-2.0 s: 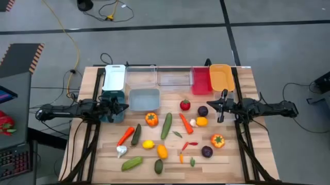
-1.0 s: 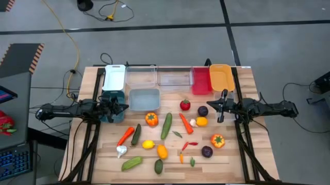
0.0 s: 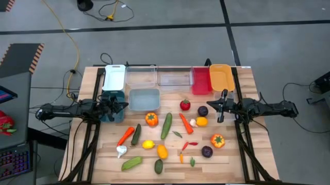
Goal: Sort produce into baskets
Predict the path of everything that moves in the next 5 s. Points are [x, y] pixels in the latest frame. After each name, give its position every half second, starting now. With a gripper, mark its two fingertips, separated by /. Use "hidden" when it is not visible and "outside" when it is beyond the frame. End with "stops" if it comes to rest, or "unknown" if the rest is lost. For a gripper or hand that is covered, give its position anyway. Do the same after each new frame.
robot's left gripper: [129, 104]/[129, 104] [128, 102]/[128, 102] [126, 98]/[127, 102] [129, 95]/[131, 104] [141, 92]/[143, 102] [153, 101]/[155, 112] [158, 116]/[159, 126] [155, 125]/[155, 139] [151, 134]/[150, 148] [149, 136]/[150, 150] [148, 137]/[149, 150]

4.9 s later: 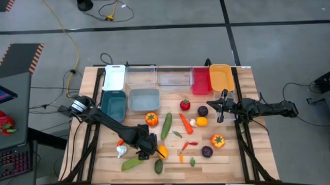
yellow lemon: hidden hidden hidden hidden [152, 96] [146, 102] hidden hidden hidden [146, 101] [146, 101]
robot's left gripper: [149, 137]/[149, 150] [148, 140]/[149, 148] [152, 137]/[152, 144] [152, 108]/[152, 114] [149, 94]/[150, 101] [152, 93]/[153, 103] [157, 107]/[155, 118] [163, 132]/[158, 143] [164, 146]/[156, 153] [166, 148]/[158, 155] [165, 148]/[159, 154]

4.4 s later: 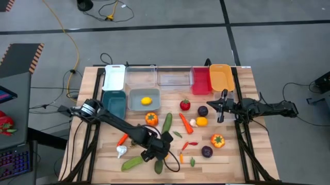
orange oval fruit: [162, 152] hidden hidden hidden [152, 97] [153, 103] stops
robot's left gripper: [167, 147]/[159, 154] [166, 147]/[158, 154] [164, 145]/[160, 152] [155, 111]/[153, 119] [146, 92]/[147, 100] [145, 88]/[146, 97] [145, 88]/[145, 97] [140, 84]/[143, 94] [138, 92]/[141, 101] [140, 96]/[143, 105] [142, 96]/[145, 105]
robot's right gripper: [207, 103]/[207, 102] [207, 103]/[207, 102] [207, 103]/[207, 102] [207, 103]/[207, 102] [207, 103]/[207, 102] [207, 103]/[207, 102] [207, 103]/[207, 102] [207, 103]/[207, 102] [207, 104]/[208, 99] [209, 101]/[211, 91] [203, 100]/[207, 89]

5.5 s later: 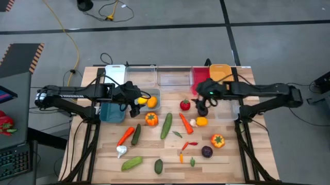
red tomato: [185, 105] [185, 105] [185, 105] [184, 104] [184, 104] [184, 94] [183, 78] [186, 75] [185, 79] stops
robot's left gripper: [142, 96]/[145, 105] [142, 96]/[145, 105] [142, 96]/[145, 105] [142, 96]/[145, 105] [142, 96]/[145, 105] [142, 96]/[145, 105] [142, 96]/[145, 105] [142, 96]/[145, 105] [144, 95]/[146, 105] [152, 101]/[152, 112] [153, 101]/[153, 112]
robot's right gripper: [191, 100]/[195, 90] [188, 107]/[191, 98] [185, 108]/[188, 99] [182, 109]/[185, 101] [183, 109]/[185, 101] [183, 103]/[185, 96] [181, 81]/[186, 74] [183, 77]/[189, 70] stops

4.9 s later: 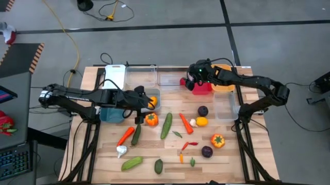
orange bell pepper: [152, 119] [152, 119] [152, 119] hidden hidden hidden hidden hidden hidden hidden [164, 122]
robot's left gripper: [153, 102]/[154, 112] [154, 101]/[153, 116] [154, 108]/[152, 124] [158, 106]/[156, 122] [162, 115]/[156, 128] [158, 115]/[149, 125] [157, 113]/[149, 123] [156, 114]/[148, 125] [156, 116]/[150, 125] [156, 117]/[151, 125] [167, 118]/[163, 127]
robot's right gripper: [183, 79]/[189, 69] [183, 79]/[189, 69] [183, 79]/[189, 69] [183, 79]/[189, 69] [182, 80]/[188, 70] [181, 83]/[186, 73] [179, 86]/[185, 75] [179, 87]/[184, 76] [180, 86]/[186, 75] [190, 84]/[195, 72] [192, 84]/[198, 72]

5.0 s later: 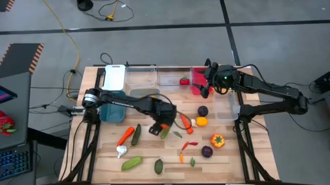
orange bell pepper: [164, 122] [167, 100] [169, 78] [171, 73] [173, 79] stops
robot's left gripper: [167, 118]/[163, 127] [177, 84]/[176, 94] [172, 66]/[173, 76] [170, 63]/[172, 74] stops
robot's right gripper: [192, 84]/[198, 72] [193, 87]/[198, 75] [192, 96]/[196, 83] [200, 109]/[203, 98] [208, 127]/[209, 115] [217, 139]/[216, 126] [218, 143]/[218, 130] [216, 145]/[217, 132] [216, 144]/[221, 133] [215, 144]/[221, 134] [216, 143]/[221, 135]

